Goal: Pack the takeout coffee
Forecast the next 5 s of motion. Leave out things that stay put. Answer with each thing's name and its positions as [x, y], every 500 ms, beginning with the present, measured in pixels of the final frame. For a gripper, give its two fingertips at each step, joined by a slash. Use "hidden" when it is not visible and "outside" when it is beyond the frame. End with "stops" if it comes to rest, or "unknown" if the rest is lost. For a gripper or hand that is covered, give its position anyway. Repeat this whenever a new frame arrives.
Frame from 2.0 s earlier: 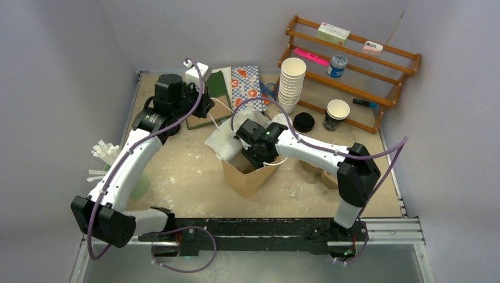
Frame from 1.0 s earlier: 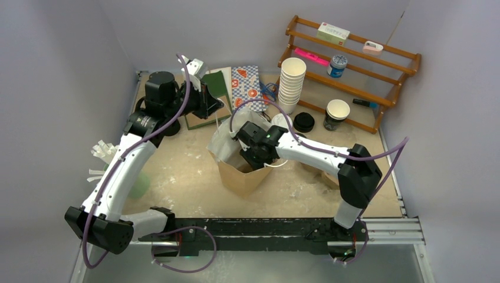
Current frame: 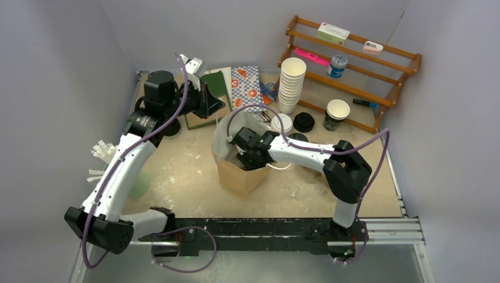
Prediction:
brown paper bag: [242, 154] [243, 154] [246, 151] [246, 146] [239, 145] [234, 139] [231, 141] [230, 138] [234, 134] [232, 136] [220, 136]
cardboard cup carrier: [242, 163] [242, 163] hidden hidden [238, 152] [232, 143] [228, 145] [227, 142] [238, 136] [236, 138] [220, 141]
robot's left gripper: [224, 102]/[225, 103] [224, 101]/[225, 102] [224, 101]/[225, 101] [224, 97]/[225, 97] [225, 102]/[226, 103] [225, 103]/[225, 103] [219, 112]/[219, 112] [209, 121]/[210, 122] [218, 150]/[218, 151] [216, 145]/[217, 146] [198, 114]/[199, 115]
robot's right gripper: [254, 175]/[257, 172] [254, 176]/[257, 173] [254, 175]/[257, 172] [244, 164]/[262, 149] [246, 149]/[264, 136] [269, 128]/[290, 124] [251, 125]/[269, 121] [252, 120]/[252, 120] [263, 137]/[263, 137] [260, 133]/[260, 133] [234, 125]/[234, 125]

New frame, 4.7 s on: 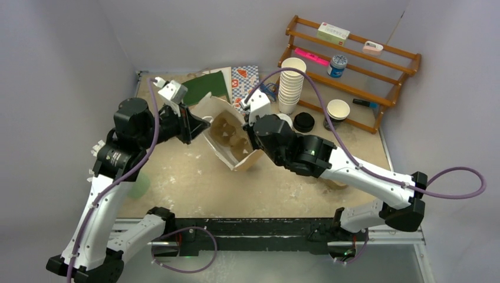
brown paper bag: [230, 134] [211, 138] [202, 138] [195, 137] stops
cardboard cup carrier: [231, 138] [210, 143] [202, 144] [197, 143] [196, 143] [196, 143] [196, 143] [196, 143] hidden hidden hidden
robot's left gripper: [209, 122]/[210, 123] [190, 110]/[191, 110] [186, 96]/[187, 97] [154, 91]/[179, 90] [206, 71]/[219, 77] [253, 104]/[266, 113] [231, 99]/[249, 107] [253, 96]/[267, 102] [275, 64]/[291, 68] [275, 66]/[286, 67] [276, 63]/[283, 64]
robot's right gripper: [248, 125]/[248, 125] [225, 128]/[225, 128] [208, 122]/[224, 115] [227, 112]/[254, 102] [279, 132]/[287, 132] [288, 147]/[288, 147] [308, 152]/[308, 152] [332, 142]/[336, 144] [329, 127]/[336, 130] stops

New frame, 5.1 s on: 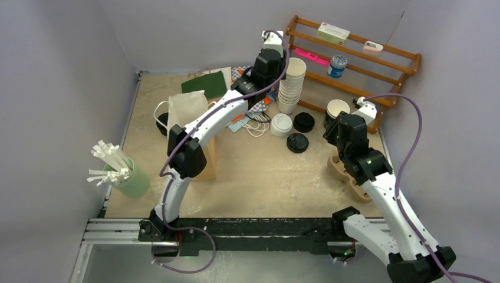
white paper cup: [293, 73] [294, 76] [297, 72] [295, 63] [286, 62] [281, 144] [271, 166] stops
robot's left gripper: [277, 64]/[284, 64] [284, 66]/[285, 66] [287, 64]/[288, 64] [287, 45]/[288, 45] [272, 49]/[273, 49] [272, 141]/[272, 142] [263, 153]/[264, 153] [262, 153]/[264, 154] [255, 146]/[269, 154] [250, 145]/[263, 156] [248, 153]/[261, 164]
robot's right gripper: [329, 126]/[335, 129] [328, 126]/[334, 129] [327, 127]/[333, 129] [318, 118]/[324, 120] [322, 113]/[328, 115] [327, 129]/[333, 132] [301, 137]/[313, 140] [287, 139]/[307, 141] [274, 130]/[294, 129] [272, 125]/[292, 122] [273, 124]/[291, 121]

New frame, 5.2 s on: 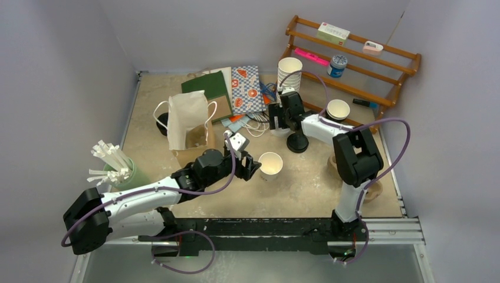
white plastic lid: [280, 124] [281, 123] [286, 125] [286, 141] [276, 158] [270, 163] stops
robot's left gripper: [249, 153]/[261, 163] [248, 151]/[260, 162] [248, 152]/[259, 162] [249, 154]/[259, 162] [247, 156]/[256, 162] [241, 159]/[251, 163] [242, 160]/[250, 164] [243, 159]/[251, 162] [248, 159]/[254, 161] [252, 163]/[257, 166] [252, 162]/[258, 164]
robot's right gripper: [272, 123]/[290, 121] [275, 117]/[292, 115] [279, 116]/[296, 114] [276, 140]/[293, 135] [271, 156]/[287, 149] [264, 164]/[280, 156] [262, 164]/[279, 155] stops

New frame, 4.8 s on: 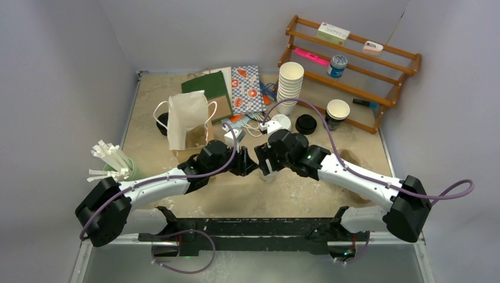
robot's left gripper: [252, 162]/[257, 165] [253, 161]/[259, 164] [253, 162]/[258, 164] [253, 162]/[258, 164] [253, 162]/[258, 164] [252, 160]/[257, 162] [252, 155]/[258, 158] [248, 150]/[254, 153] [247, 153]/[253, 156] [249, 154]/[254, 157] [250, 156]/[255, 158]

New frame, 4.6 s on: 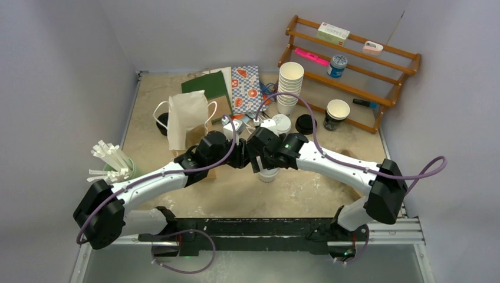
robot's left gripper: [249, 155]/[253, 157] [251, 156]/[255, 158] [253, 157]/[258, 159] [255, 157]/[259, 159] [257, 158]/[261, 160] [257, 157]/[262, 159] [258, 157]/[263, 159] [257, 153]/[262, 156] [257, 150]/[262, 153] [265, 149]/[270, 154] [263, 175]/[267, 176]
robot's right gripper: [258, 166]/[279, 159] [259, 165]/[278, 159] [260, 164]/[278, 159] [260, 164]/[281, 158] [261, 164]/[281, 159] [262, 165]/[281, 160] [262, 165]/[282, 160] [260, 165]/[283, 158] [261, 161]/[283, 155] [282, 147]/[300, 147] [274, 141]/[282, 141]

